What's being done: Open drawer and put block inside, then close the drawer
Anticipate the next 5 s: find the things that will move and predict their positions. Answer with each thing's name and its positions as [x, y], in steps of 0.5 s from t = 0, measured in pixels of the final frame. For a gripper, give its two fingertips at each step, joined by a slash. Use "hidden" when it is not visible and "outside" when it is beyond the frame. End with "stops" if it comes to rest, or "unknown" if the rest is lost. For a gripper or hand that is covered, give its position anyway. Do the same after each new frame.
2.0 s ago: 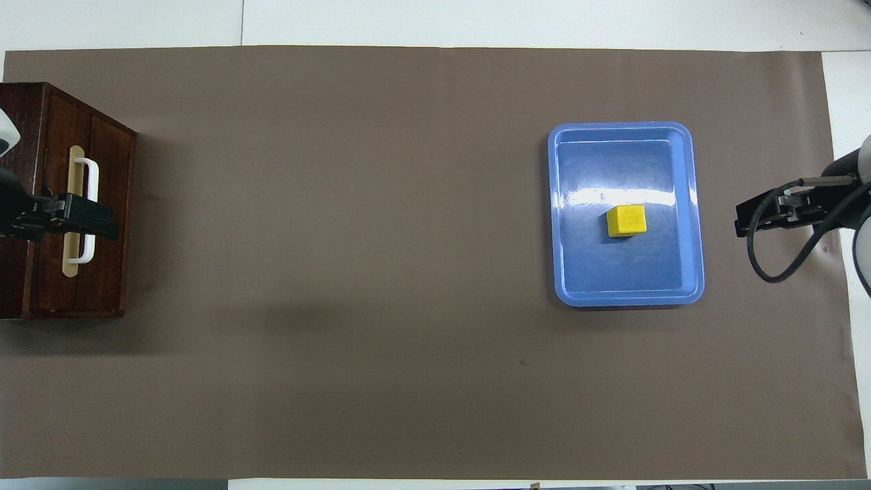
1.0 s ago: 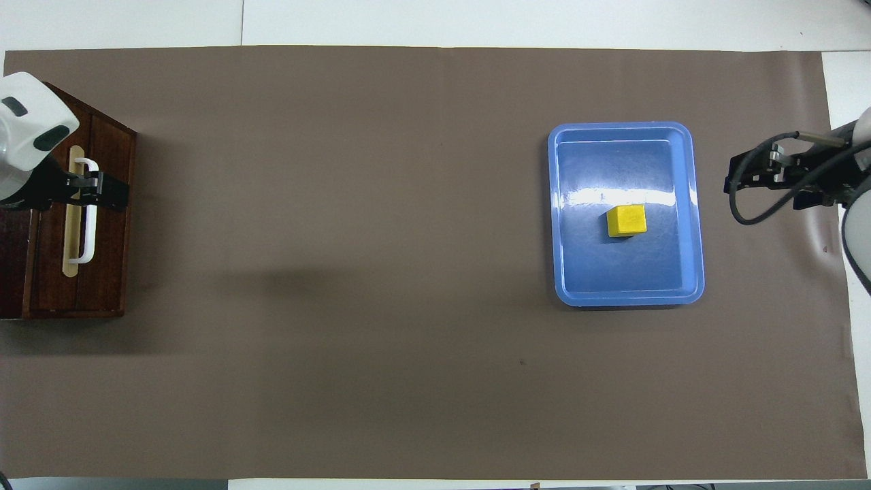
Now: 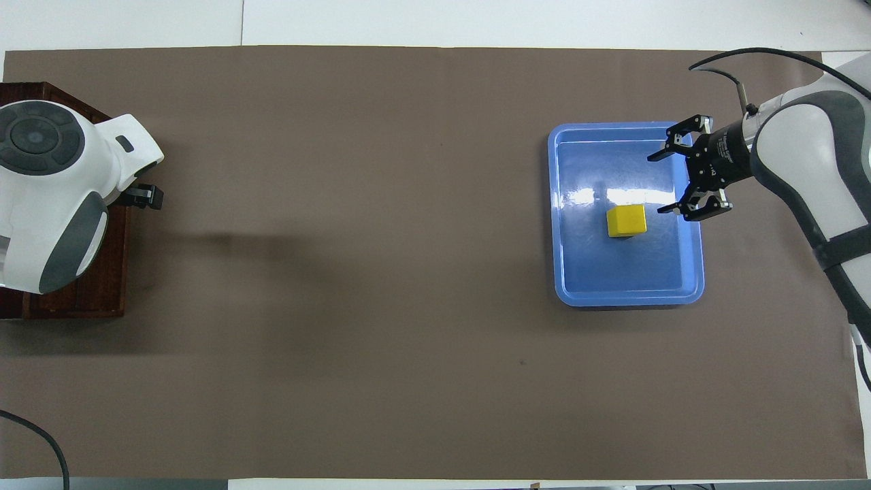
yellow block: [626, 220] [626, 220] [626, 220] [626, 220] [626, 220] [626, 220] [626, 220] [626, 220] [626, 223] [625, 214] [576, 197]
wooden drawer with white handle: [54, 203] [54, 203] [54, 203] [59, 203] [78, 203] [98, 201] [108, 200] stops
robot's left gripper: [141, 200]/[75, 190] [145, 207]/[81, 203] [152, 209]/[89, 207] [164, 203]/[103, 202] [208, 202]/[149, 200] [240, 201]/[183, 202] [260, 196]/[205, 201] [278, 193]/[222, 198] [232, 169]/[175, 188] [186, 158]/[137, 200] [178, 157]/[155, 215]
robot's right gripper: [659, 209]/[650, 162] [642, 226]/[634, 182] [643, 241]/[635, 197] [639, 241]/[632, 198] [635, 244]/[629, 201] [631, 248]/[626, 205] [628, 250]/[624, 209] [629, 248]/[625, 208] [627, 240]/[624, 213] [623, 234]/[618, 206] [598, 199]/[590, 169]

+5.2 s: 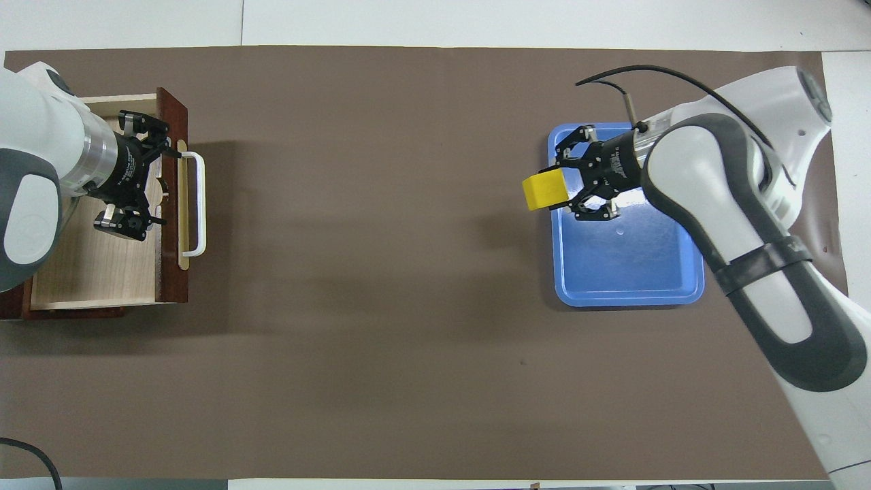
yellow block: [546, 191] [427, 207] [378, 208] [367, 210] [368, 210] [369, 210] [369, 210] [369, 210] [368, 209] [362, 205] [266, 185]
robot's left gripper: [173, 155]/[161, 216] [237, 163]/[239, 225] [300, 176]/[310, 234] [340, 187]/[350, 244] [356, 182]/[365, 237] [362, 182]/[372, 235] [354, 181]/[365, 235] [352, 182]/[362, 235] [353, 193]/[359, 226] [350, 191]/[356, 223] [284, 169]/[292, 203]
robot's right gripper: [551, 205]/[542, 175] [434, 227]/[427, 194] [388, 228]/[386, 195] [374, 229]/[372, 197] [373, 228]/[371, 196] [373, 227]/[372, 195] [373, 228]/[371, 196] [373, 228]/[371, 196] [372, 228]/[371, 196] [381, 227]/[380, 181] [447, 199]/[447, 142]

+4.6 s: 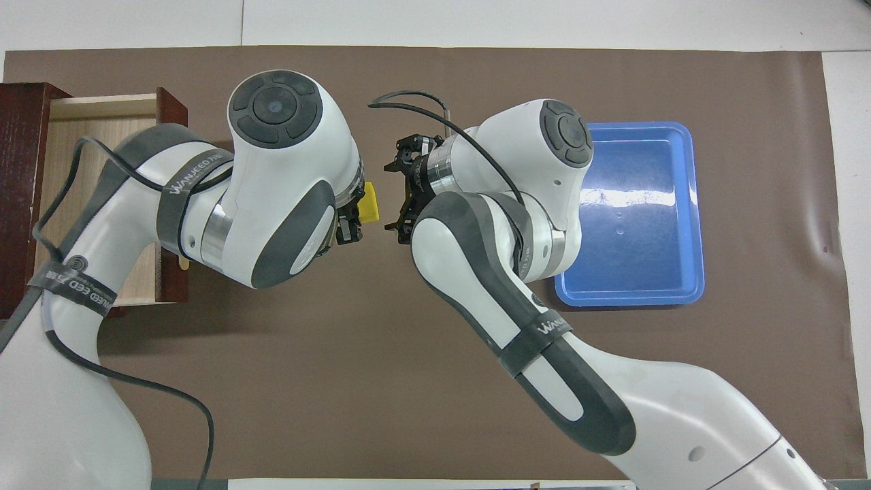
yellow block: [359, 203] [250, 182] [130, 179] [95, 197] [111, 213] [116, 219] stops
robot's left gripper: [348, 188]/[354, 220] [264, 165]/[271, 200] [104, 155]/[106, 193] [85, 179]/[84, 213] [104, 197]/[104, 229] [114, 204]/[114, 235] [114, 206]/[115, 238] [104, 184]/[106, 238] [134, 157]/[139, 217] [189, 178]/[194, 235] [185, 172]/[190, 227]
robot's right gripper: [388, 225]/[388, 173] [462, 197]/[460, 140] [588, 211]/[560, 156] [694, 236]/[635, 199] [789, 232]/[716, 224] [800, 224]/[726, 226] [802, 224]/[728, 229] [802, 227]/[728, 231] stops

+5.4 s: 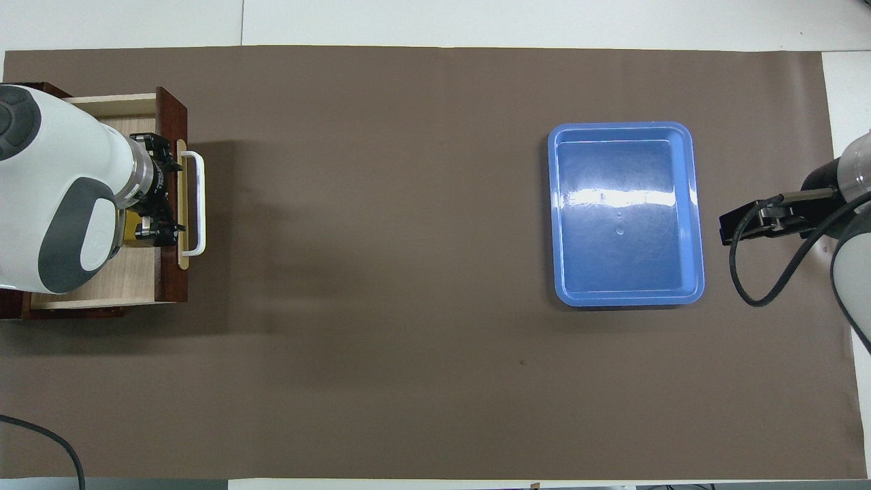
yellow block: [120, 222] [103, 222] [45, 223] hidden hidden hidden hidden hidden hidden hidden hidden
wooden drawer with white handle: [110, 200] [98, 200] [67, 201] [55, 203] stops
robot's left gripper: [175, 169]/[179, 224] [156, 168]/[160, 223] [96, 171]/[102, 226] [64, 176]/[69, 232] [60, 178]/[64, 233] [53, 183]/[42, 244] [103, 211]/[53, 261] [121, 224]/[55, 244] [141, 222]/[74, 231] [122, 239]/[52, 242] [123, 236]/[53, 239]

